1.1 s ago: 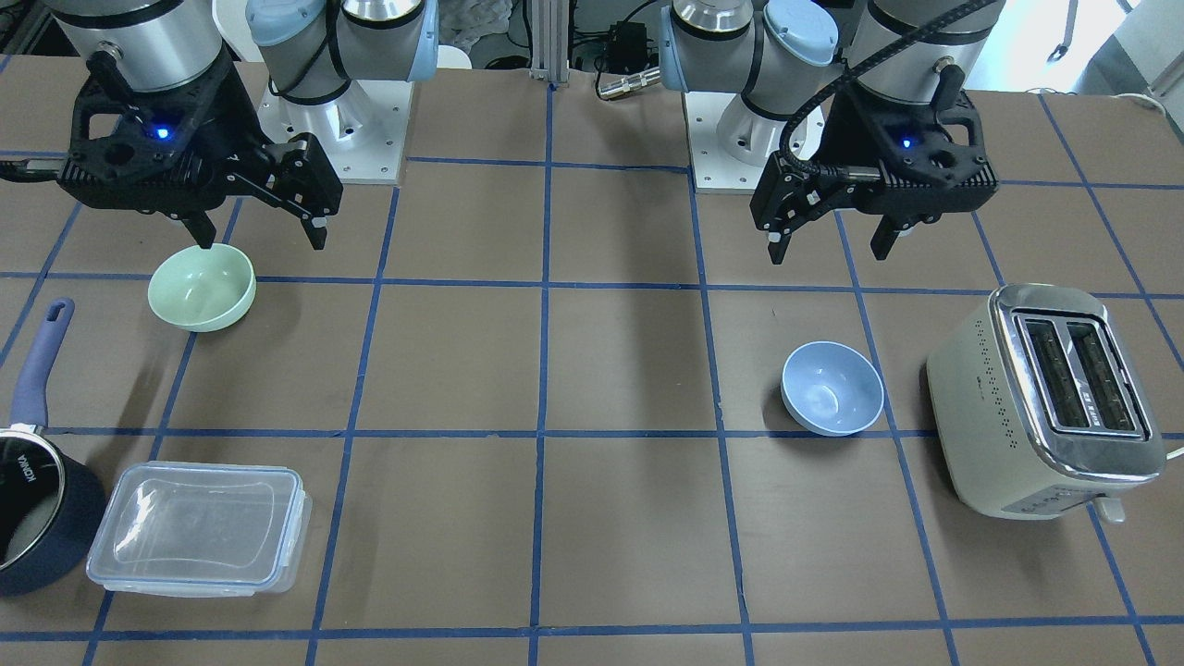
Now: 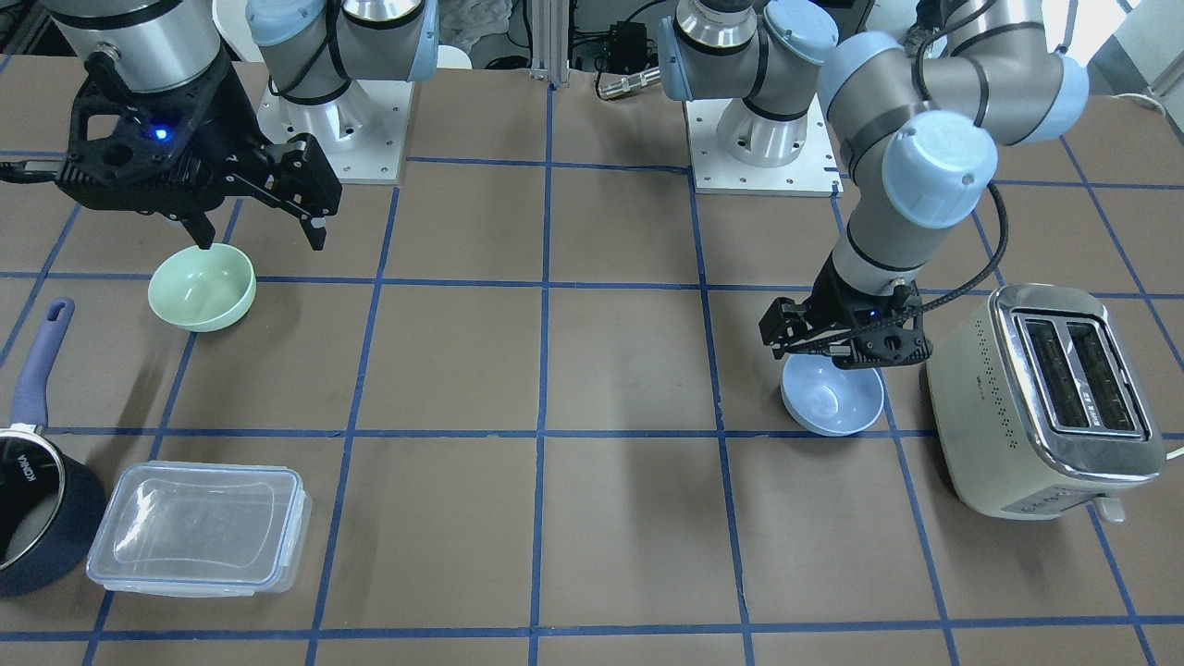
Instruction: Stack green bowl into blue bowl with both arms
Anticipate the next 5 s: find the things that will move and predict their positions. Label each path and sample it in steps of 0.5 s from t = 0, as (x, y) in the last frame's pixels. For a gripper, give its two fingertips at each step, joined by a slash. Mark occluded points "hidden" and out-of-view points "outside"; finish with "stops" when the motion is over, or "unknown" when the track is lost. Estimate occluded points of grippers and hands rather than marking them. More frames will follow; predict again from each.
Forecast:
green bowl: (202, 289) (202, 289) (202, 289) (202, 289) (202, 289) (202, 289) (202, 287) (214, 284) (297, 308) (380, 332) (458, 355)
blue bowl: (832, 388) (832, 388) (826, 389) (725, 390) (624, 391) (553, 392) stops
robot's left gripper: (842, 356)/(773, 364) (808, 395)/(756, 401) (780, 410)/(770, 411) (683, 413)/(679, 414) (524, 406)/(521, 407) (513, 430)/(485, 434) (671, 424)/(590, 429) (868, 282)/(776, 278) (892, 231)/(799, 227) stops
robot's right gripper: (304, 261)/(193, 260) (305, 265)/(195, 265) (255, 271)/(145, 268) (120, 288)/(18, 288) (92, 309)/(9, 314) (147, 316)/(79, 317) (145, 315)/(114, 315) (128, 315)/(124, 315) (142, 327)/(138, 327) (264, 345)/(260, 344) (424, 377)/(421, 376)

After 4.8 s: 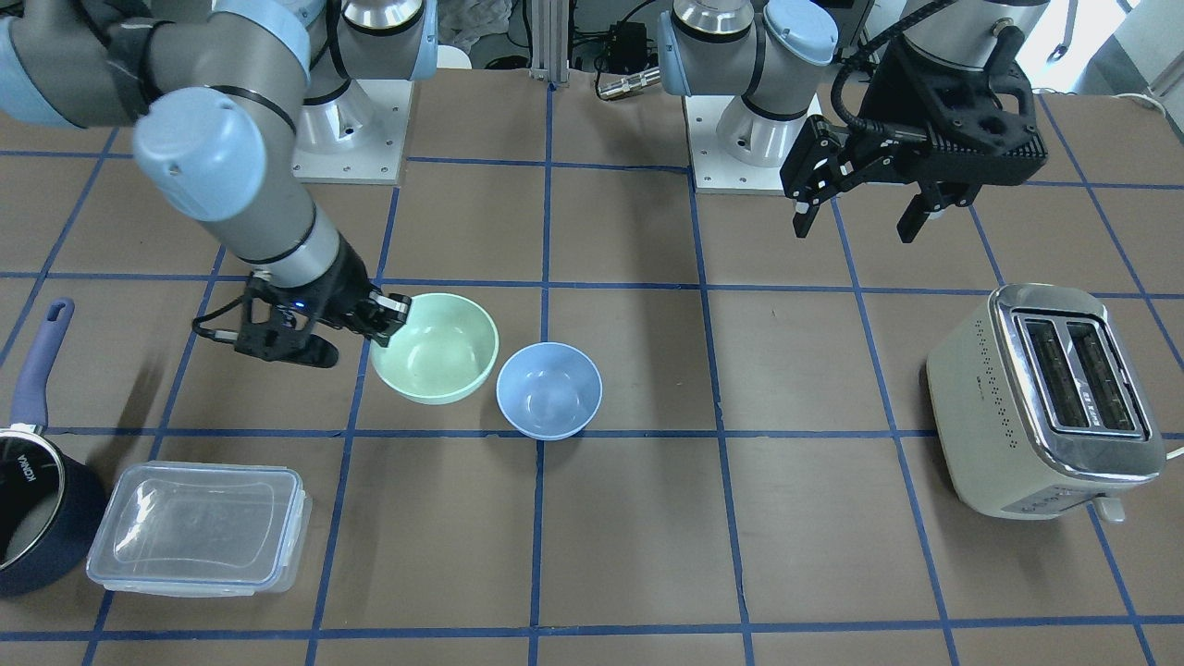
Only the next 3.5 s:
green bowl: (435, 348) (503, 369) (548, 383) stops
robot's right gripper: (371, 365)/(368, 364) (480, 394)/(476, 393) (486, 401)/(482, 401) (488, 402)/(482, 402) (494, 389)/(428, 387) (368, 319)/(269, 317) (287, 261)/(173, 265) (284, 252)/(168, 253)

